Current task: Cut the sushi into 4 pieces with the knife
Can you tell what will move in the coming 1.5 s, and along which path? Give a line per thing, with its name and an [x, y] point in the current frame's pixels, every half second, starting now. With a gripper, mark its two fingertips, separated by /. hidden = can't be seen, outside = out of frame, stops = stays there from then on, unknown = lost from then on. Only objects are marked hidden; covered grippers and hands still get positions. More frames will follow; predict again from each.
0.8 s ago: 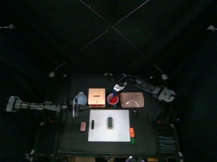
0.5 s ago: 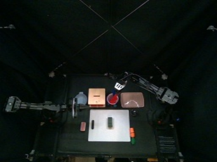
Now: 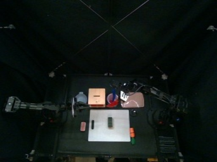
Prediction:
red knife: [115, 102] [110, 110] [109, 109] [110, 112]
left gripper: [89, 108]/[89, 107] [91, 110]/[91, 108] [96, 113]/[95, 108] [100, 115]/[100, 110]
right gripper: [118, 99]/[118, 100] [114, 108]/[114, 110] [115, 108]/[115, 110] [114, 111]/[114, 113]

